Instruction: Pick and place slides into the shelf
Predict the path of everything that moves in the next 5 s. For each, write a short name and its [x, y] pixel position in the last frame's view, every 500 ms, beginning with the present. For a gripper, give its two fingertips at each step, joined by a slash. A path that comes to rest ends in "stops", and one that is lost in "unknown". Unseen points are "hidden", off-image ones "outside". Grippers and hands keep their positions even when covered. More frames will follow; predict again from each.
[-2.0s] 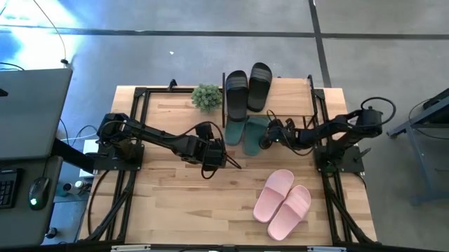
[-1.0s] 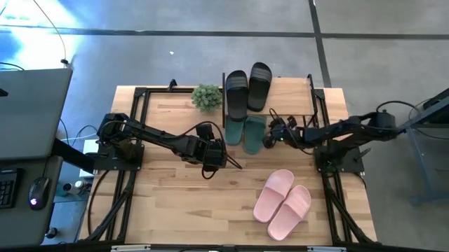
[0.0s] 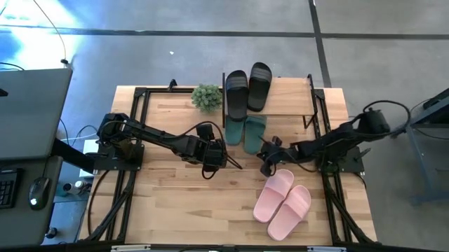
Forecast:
teal slide: [255, 130] [255, 124] stops
robot's left gripper: [215, 139]/[216, 149] [215, 139]/[217, 149] [215, 139]/[217, 149] [215, 139]/[217, 149] [220, 144]/[221, 153] [225, 143]/[226, 152] [224, 146]/[225, 155] [225, 145]/[226, 154] [225, 144]/[226, 153] [225, 145]/[226, 154] [226, 151]/[226, 160]
robot's right gripper: [257, 156]/[257, 156] [256, 149]/[256, 149] [257, 144]/[257, 144] [258, 144]/[258, 144] [269, 130]/[269, 130] [269, 126]/[269, 126] [266, 125]/[266, 125] [264, 127]/[264, 127] [266, 126]/[266, 126] [266, 128]/[266, 128] [268, 133]/[268, 133]

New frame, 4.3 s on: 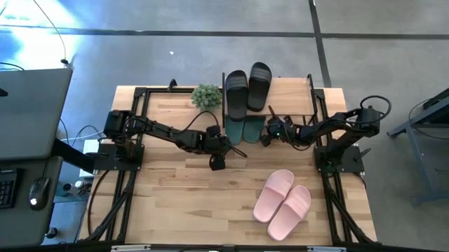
robot's left gripper: [225, 144]/[226, 153] [225, 147]/[226, 156] [227, 156]/[227, 166] [220, 140]/[221, 150] [209, 116]/[210, 124] [209, 109]/[210, 115] stops
robot's right gripper: [266, 127]/[266, 127] [267, 131]/[267, 131] [263, 138]/[263, 138] [271, 114]/[271, 114] [275, 87]/[276, 84] [263, 81]/[265, 75] [262, 79]/[264, 74] [262, 78]/[264, 73] [264, 76]/[264, 76] [263, 81]/[263, 81] [261, 85]/[261, 85]

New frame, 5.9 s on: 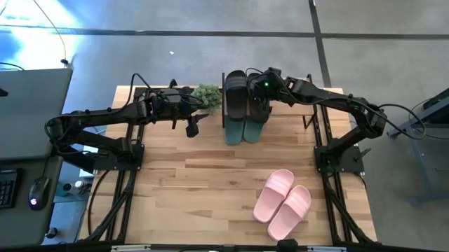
robot's right gripper: [260, 90]/[260, 90] [259, 94]/[260, 90] [260, 93]/[261, 88] [262, 93]/[264, 88] [272, 97]/[274, 92] [281, 128]/[283, 123] [285, 155]/[287, 150] [288, 178]/[290, 173] [275, 197]/[278, 192] stops

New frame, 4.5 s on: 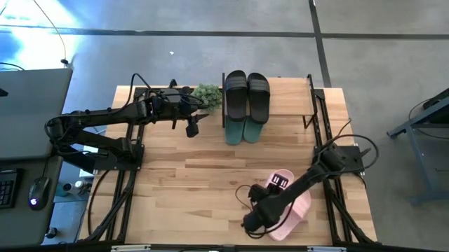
pink slide: [274, 195] [274, 195] [274, 195] [276, 194] [275, 189] [272, 183] [277, 157] [288, 150] [287, 144] [283, 137] [279, 130]
robot's right gripper: [271, 194]/[274, 189] [273, 194]/[275, 190] [272, 192]/[274, 188] [280, 186]/[282, 182] [280, 181]/[280, 181] [274, 173]/[274, 173] [278, 144]/[278, 144] [295, 138]/[295, 138] [291, 132]/[291, 132] [285, 125]/[285, 125] [282, 119]/[282, 119]

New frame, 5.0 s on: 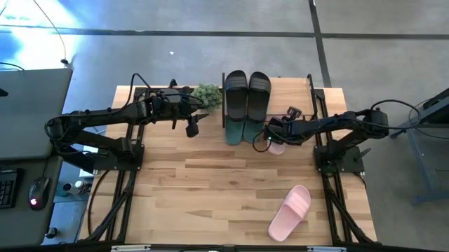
robot's right gripper: [282, 119]/[282, 119] [282, 117]/[282, 117] [281, 117]/[281, 117] [280, 118]/[282, 115] [280, 120]/[282, 117] [283, 125]/[285, 122] [287, 134]/[288, 133] [293, 138]/[293, 138] [290, 139]/[290, 139] [290, 131]/[290, 131] [288, 129]/[288, 129]

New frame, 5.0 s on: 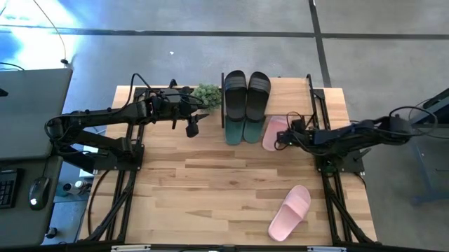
robot's right gripper: [288, 129]/[288, 129] [284, 124]/[284, 124] [284, 123]/[284, 123] [285, 125]/[285, 125] [283, 129]/[283, 129] [280, 136]/[280, 136] [274, 146]/[274, 146] [272, 147]/[272, 147] [274, 146]/[274, 146] [271, 148]/[271, 148] [271, 168]/[271, 168]

